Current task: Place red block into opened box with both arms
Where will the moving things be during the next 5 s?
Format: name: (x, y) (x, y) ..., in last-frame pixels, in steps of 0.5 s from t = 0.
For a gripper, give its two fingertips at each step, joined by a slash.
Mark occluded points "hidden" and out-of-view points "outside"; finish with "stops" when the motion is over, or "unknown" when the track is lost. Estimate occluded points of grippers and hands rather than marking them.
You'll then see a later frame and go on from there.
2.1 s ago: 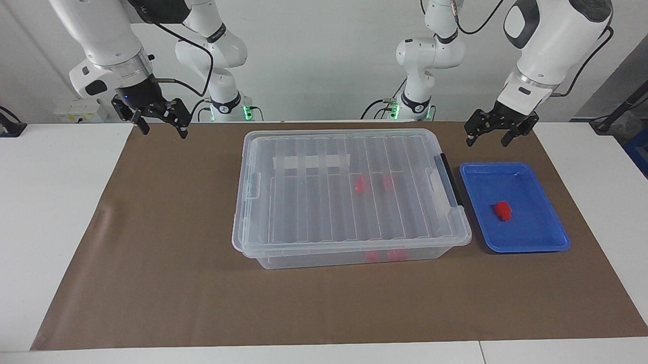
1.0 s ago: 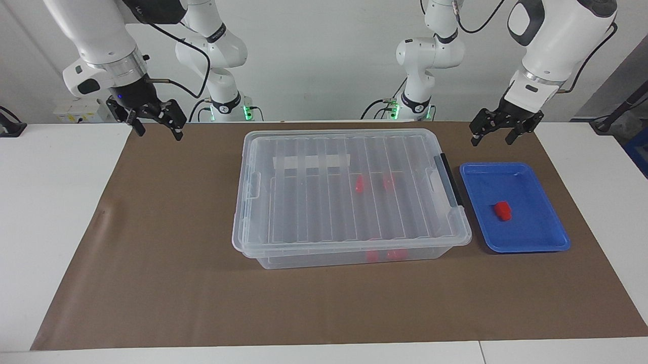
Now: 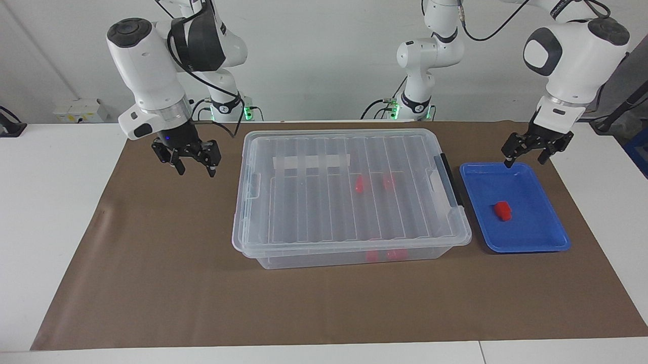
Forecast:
red block: (502, 210) (502, 210) (502, 210) (502, 210) (503, 210) (504, 211) (506, 212) (507, 210) (487, 200) (436, 192) (412, 198)
clear plastic box lid: (347, 189) (347, 189) (347, 189) (347, 189) (327, 190) (300, 190) (275, 191) (267, 191) stops
robot's left gripper: (511, 164)/(542, 161) (504, 186)/(533, 184) (505, 201)/(533, 198) (506, 213)/(532, 210) (500, 214)/(525, 210) (494, 212)/(518, 208) (500, 213)/(509, 212) (504, 213)/(514, 212) (480, 199)/(490, 196) (429, 191)/(439, 188) (404, 200)/(414, 197)
robot's right gripper: (183, 172)/(212, 174) (215, 185)/(245, 187) (220, 188)/(248, 190) (219, 189)/(246, 190) (202, 189)/(229, 190) (172, 184)/(198, 186) (148, 183)/(175, 185) (138, 182)/(166, 184) (134, 181)/(163, 183) (131, 181)/(161, 183) (135, 177)/(168, 178)

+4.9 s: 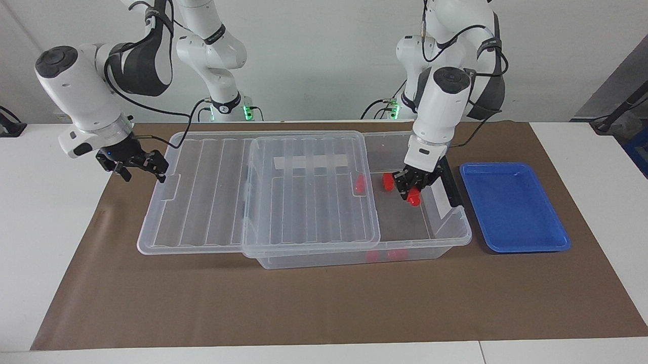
red block: (413, 196) (410, 202) (404, 208) (403, 214) stops
robot's left gripper: (406, 197)/(416, 195) (406, 201)/(416, 199) (398, 211)/(407, 209) (396, 216)/(406, 214) (395, 219)/(405, 217) (393, 220)/(409, 217) (390, 220)/(413, 215) (392, 213)/(418, 208) (397, 201)/(425, 194) (415, 183)/(445, 176) (492, 140)/(527, 137)
robot's right gripper: (130, 179)/(162, 180) (146, 166)/(179, 167) (135, 142)/(172, 144) (135, 137)/(172, 140) (130, 134)/(167, 137) (132, 131)/(169, 134) (133, 129)/(170, 133) (134, 128)/(170, 132) (138, 132)/(166, 136) (136, 153)/(136, 153) (134, 184)/(134, 184)

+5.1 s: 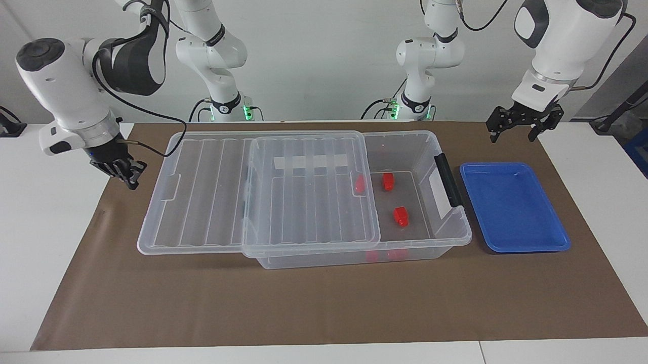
clear plastic box lid: (262, 191) (262, 191) (265, 191) (282, 191) (304, 190) (322, 190) (335, 189) (340, 189) stops
robot's left gripper: (495, 140)/(530, 138) (493, 147)/(528, 146) stops
robot's right gripper: (134, 186)/(134, 186) (136, 200)/(136, 200) (148, 201)/(149, 201) (170, 202)/(170, 202) (193, 200)/(194, 200) (210, 198)/(210, 198) (224, 196)/(224, 196) (230, 193)/(230, 193) stops

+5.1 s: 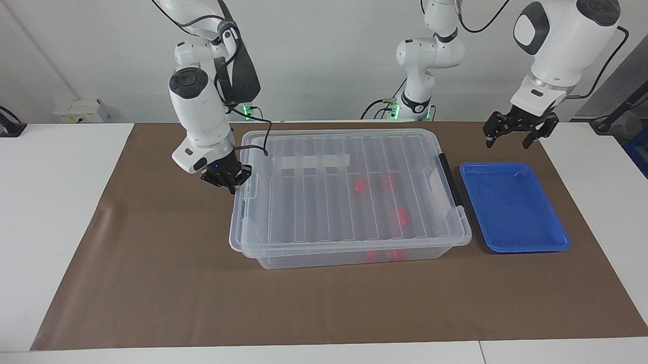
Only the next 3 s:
robot's right gripper: (234, 192)/(234, 192) (235, 192)/(235, 191) (237, 191)/(237, 191) (223, 187)/(223, 187) (168, 171)/(190, 173) (123, 148)/(156, 154) (139, 134)/(174, 139)

